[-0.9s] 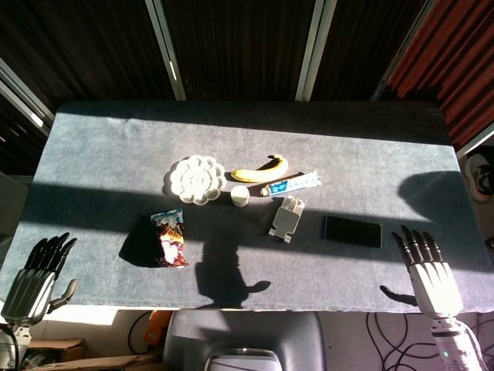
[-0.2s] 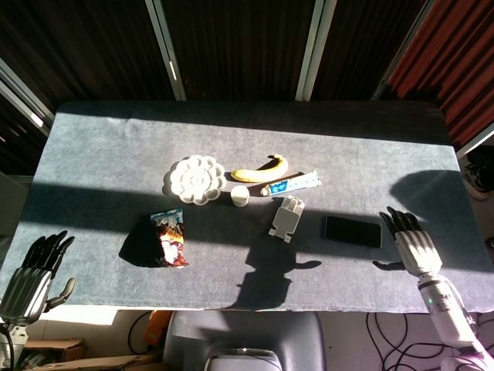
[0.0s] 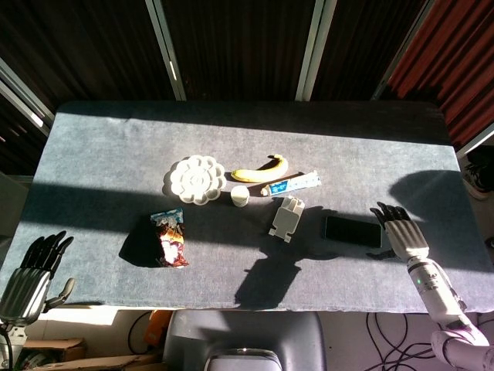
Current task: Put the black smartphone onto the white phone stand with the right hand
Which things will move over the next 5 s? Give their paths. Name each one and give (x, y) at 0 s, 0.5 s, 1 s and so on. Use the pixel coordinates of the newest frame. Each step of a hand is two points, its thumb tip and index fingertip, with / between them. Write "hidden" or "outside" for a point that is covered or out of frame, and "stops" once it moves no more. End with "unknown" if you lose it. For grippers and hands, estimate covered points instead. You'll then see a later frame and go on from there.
black smartphone: (354, 232) (354, 232) (354, 232) (352, 231) (350, 232) (348, 234) (348, 234) (352, 228) (358, 218) (356, 209) (327, 209)
left robot hand: (73, 279)/(73, 237) (72, 279)/(71, 237) (72, 279)/(71, 237) (71, 279)/(70, 237) (70, 278)/(68, 237) (68, 279)/(67, 237) (67, 279)/(66, 237) (69, 280)/(68, 238) (73, 283)/(74, 241) (77, 285)/(80, 244) (76, 285)/(79, 242)
right robot hand: (367, 254)/(370, 209) (362, 248)/(364, 215) (359, 247)/(362, 214) (358, 247)/(360, 214) (355, 249)/(358, 215) (352, 251)/(357, 218) (352, 251)/(355, 218) (356, 243)/(355, 212) (361, 232)/(355, 203) (360, 223)/(348, 197) (331, 224)/(314, 200)

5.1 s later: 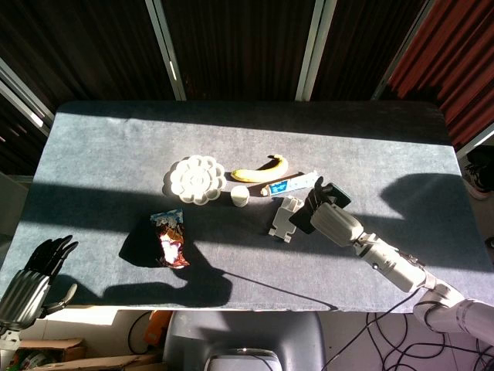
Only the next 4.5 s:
black smartphone: (320, 209) (303, 207) (293, 212) stops
left robot hand: (76, 284)/(78, 242) (68, 284)/(68, 241) (67, 283)/(67, 241) (68, 284)/(68, 241) (69, 284)/(69, 241) (69, 284)/(69, 242) (69, 284)/(69, 242) (69, 284)/(69, 242) (67, 284)/(67, 241) (64, 281)/(63, 239)
right robot hand: (323, 224)/(306, 201) (306, 223)/(284, 206) (297, 227)/(276, 210) (296, 228)/(274, 212) (297, 228)/(275, 212) (299, 227)/(275, 209) (298, 227)/(272, 204) (297, 229)/(265, 200) (294, 234)/(263, 196) (337, 252)/(332, 203)

